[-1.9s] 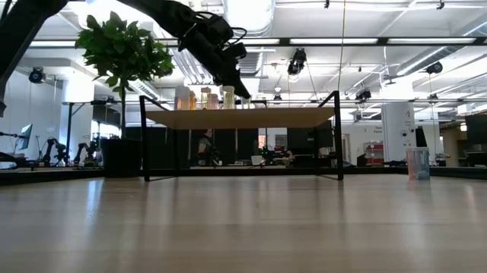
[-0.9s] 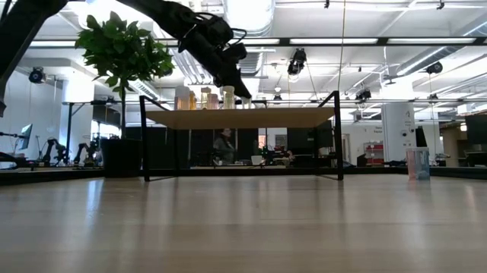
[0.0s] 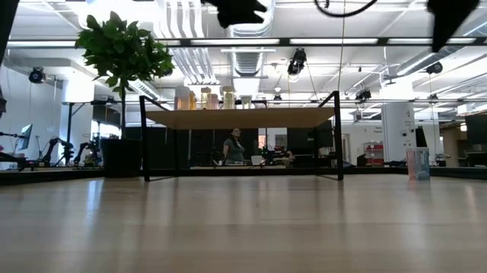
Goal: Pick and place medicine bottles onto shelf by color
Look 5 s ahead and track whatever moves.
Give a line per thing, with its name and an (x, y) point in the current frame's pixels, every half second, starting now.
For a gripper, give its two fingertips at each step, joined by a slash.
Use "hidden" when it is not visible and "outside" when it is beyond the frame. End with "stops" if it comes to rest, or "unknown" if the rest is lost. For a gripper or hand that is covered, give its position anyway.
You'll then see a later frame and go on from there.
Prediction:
robot's left gripper: (262, 21)/(264, 12) outside outside outside outside outside outside outside outside outside outside
robot's right gripper: (431, 44)/(433, 52) outside outside outside outside outside/(482, 71) (384, 22)/(376, 29) outside/(365, 1) outside outside outside

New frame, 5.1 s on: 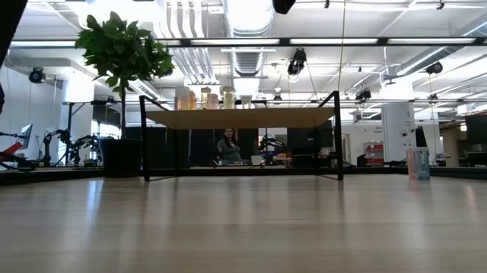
yellow medicine bottle: hidden hidden (374, 109) (405, 170) (406, 174) stops
blue medicine bottle: hidden hidden hidden hidden hidden hidden hidden (454, 131) (322, 25) (282, 1) (282, 1)
robot's left gripper: outside outside outside (317, 33)/(326, 17) (303, 12)/outside (295, 19)/(301, 5) (280, 29)/(284, 17) (267, 11)/outside outside outside outside
robot's right gripper: outside outside outside (425, 49)/(426, 57) outside outside outside (458, 142)/(442, 141) (314, 26)/(313, 31) outside outside

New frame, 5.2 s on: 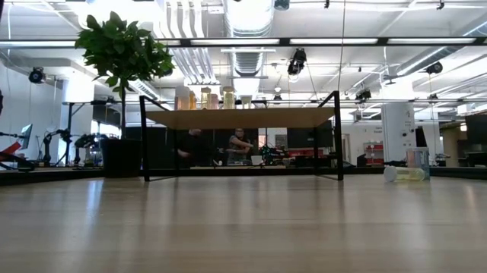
blue medicine bottle: (282, 1) (284, 3) (285, 13) (264, 48) (253, 79) (249, 97) (251, 98) stops
robot's left gripper: outside outside outside (262, 34)/(266, 31) (255, 74)/(258, 71) (249, 86)/(253, 84) (251, 92)/(254, 91) (252, 90)/(255, 89) (250, 88)/(257, 86) (253, 20)/(260, 11) (255, 1)/outside
robot's right gripper: outside outside outside/(291, 6) (303, 3)/(312, 13) (306, 8)/(316, 16) (306, 9)/(316, 17) (306, 9)/(316, 17) (306, 10)/(316, 17) (306, 10)/(316, 17) outside/(343, 5) (392, 51)/(402, 56)

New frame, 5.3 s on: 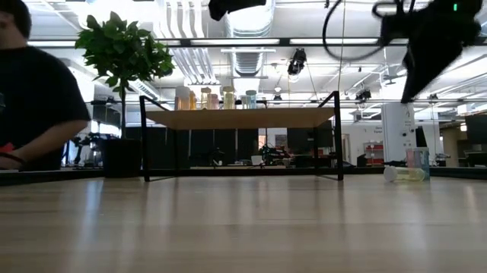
robot's left gripper: (264, 3)/outside (253, 3)/outside (250, 9)/outside (248, 5)/outside (238, 8)/outside (238, 10)/outside (237, 12)/outside (240, 11)/outside (244, 14)/(250, 1) (243, 20)/(249, 7) (244, 22)/(250, 9)
robot's right gripper: (404, 98)/(402, 102) (422, 160)/(410, 153) (413, 161)/(403, 156) (401, 159)/(389, 154) (426, 171)/(403, 166) (432, 179)/(408, 174) (424, 185)/(402, 179) (424, 178)/(403, 178) (435, 174)/(408, 172) (418, 173)/(395, 167) (418, 184)/(394, 179)

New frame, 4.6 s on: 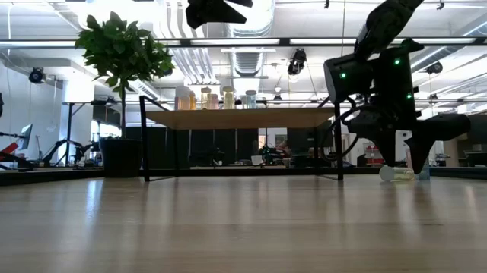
yellow medicine bottle: (397, 174) (397, 174) (384, 166) (339, 94) (310, 73) (306, 109) (311, 110) (298, 78) (272, 24) (266, 8) (265, 14)
blue medicine bottle: (251, 101) (251, 101) (250, 101) (240, 99) (237, 99) (238, 99) (241, 102) stops
small yellow medicine bottle: (246, 104) (246, 104) (245, 104) (238, 102) (236, 102) (236, 102) (237, 105) stops
wooden shelf with black frame: (241, 135) (241, 135) (240, 135) (228, 133) (225, 133) (226, 133) (230, 136) stops
yellow medicine bottle: (228, 98) (228, 98) (228, 98) (218, 96) (215, 96) (216, 96) (221, 99) stops
yellow medicine bottle: (205, 99) (205, 99) (205, 99) (195, 98) (193, 98) (194, 98) (199, 100) stops
small pink medicine bottle: (212, 102) (212, 102) (212, 102) (203, 101) (201, 101) (202, 101) (205, 103) stops
large pink medicine bottle: (182, 98) (182, 98) (181, 98) (171, 98) (168, 99) (169, 99) (176, 100) stops
orange medicine bottle: (191, 101) (191, 101) (190, 101) (181, 101) (180, 100) (180, 100) (184, 102) stops
robot's left gripper: (244, 21)/(250, 8) (243, 24)/(250, 12) (240, 28)/(248, 18) (225, 27)/(234, 14) (227, 16)/(236, 1) (226, 10)/outside (226, 11)/outside (234, 26)/(242, 12) (260, 13)/outside (265, 2)/outside outside
robot's right gripper: (416, 173)/(393, 168) (418, 184)/(395, 180) (398, 176)/(392, 175) (332, 92)/(328, 94) (306, 93)/(304, 94) (309, 120)/(307, 119) (316, 122)/(314, 120) (305, 100)/(304, 101) (266, 34)/(266, 39) (260, 17)/(261, 22) (261, 18)/(261, 23)

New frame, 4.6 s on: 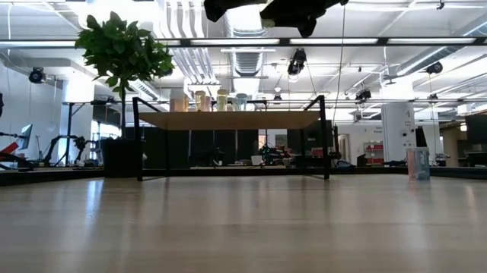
yellow medicine bottle: (266, 7) (264, 16) (262, 24) (245, 74) (242, 94) (242, 99) stops
robot's left gripper: (265, 1)/outside (265, 0)/outside (260, 13)/(263, 6) (246, 65)/(250, 63) (246, 86)/(250, 85) (243, 88)/(247, 88) (243, 80)/(252, 77) (248, 34)/(258, 27) (250, 27)/(258, 22) (239, 26)/(246, 26) (235, 29)/(241, 32)
robot's right gripper: (260, 17)/(261, 22) (261, 21)/(262, 26) (268, 37)/(275, 47) (282, 50)/(292, 58) (283, 48)/(293, 56) (289, 48)/(298, 57) (306, 54)/(315, 64) (383, 56)/(389, 59) (404, 94)/(419, 93) (406, 123)/(425, 119) (417, 147)/(434, 141)

